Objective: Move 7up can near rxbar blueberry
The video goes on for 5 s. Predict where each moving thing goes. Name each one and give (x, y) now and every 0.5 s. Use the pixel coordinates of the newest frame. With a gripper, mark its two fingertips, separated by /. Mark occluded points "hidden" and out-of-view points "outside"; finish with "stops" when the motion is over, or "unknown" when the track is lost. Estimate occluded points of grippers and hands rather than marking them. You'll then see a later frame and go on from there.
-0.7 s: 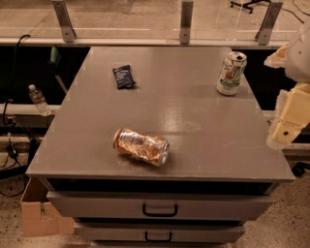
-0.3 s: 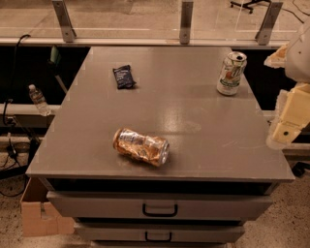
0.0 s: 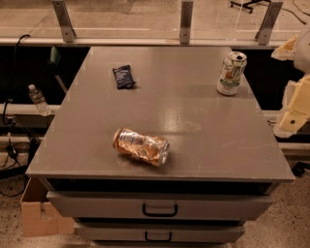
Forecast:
7up can: (232, 74) (232, 74) (232, 74) (232, 74) (232, 74) (230, 75) (225, 77) (210, 79) (206, 70) (207, 61) (192, 58)
robot gripper: (279, 133)/(273, 55) (285, 108)/(290, 40) (275, 100)/(285, 42) (258, 99)/(270, 52) (242, 98)/(256, 62) (237, 91)/(249, 61) (224, 83)/(233, 65) (207, 84)/(216, 68) (202, 75)/(211, 60) (203, 67)/(211, 50) (189, 63)/(196, 48)

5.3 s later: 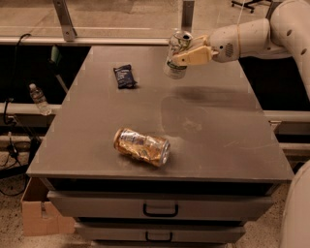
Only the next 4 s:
7up can: (178, 55) (162, 54) (151, 56) (146, 61) (142, 64) (141, 65) stops
robot gripper: (174, 60)/(182, 45) (157, 59)/(165, 45) (145, 60)/(154, 46) (139, 65)/(148, 51) (136, 68)/(145, 55) (140, 70)/(154, 54) (144, 72)/(162, 53) (154, 71)/(177, 49) (177, 66)/(205, 40)

